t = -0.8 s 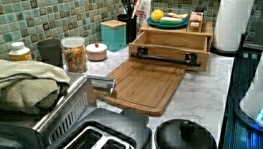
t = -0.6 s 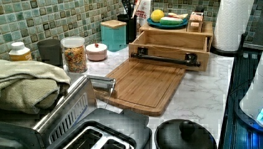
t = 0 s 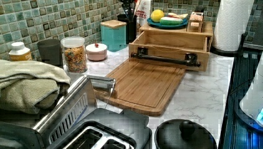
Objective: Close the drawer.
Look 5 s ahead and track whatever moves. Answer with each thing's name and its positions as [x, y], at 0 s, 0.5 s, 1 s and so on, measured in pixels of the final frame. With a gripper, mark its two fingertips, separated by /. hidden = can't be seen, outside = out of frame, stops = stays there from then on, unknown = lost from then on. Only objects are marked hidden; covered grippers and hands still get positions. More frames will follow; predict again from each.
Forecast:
wooden drawer with black handle: [170, 49] [170, 49] [170, 49] [170, 49] [170, 49] [170, 49] [171, 48] [172, 45] [173, 42] [175, 38] [175, 38]
black robot gripper: [129, 21]/[132, 21] [137, 28]/[140, 28] [137, 34]/[140, 33] [146, 50]/[149, 49] [162, 73]/[165, 72] [162, 70]/[165, 70] [163, 67]/[166, 66] [165, 62]/[167, 62] [166, 57]/[169, 57] [171, 49]/[174, 49] [171, 48]/[174, 48]

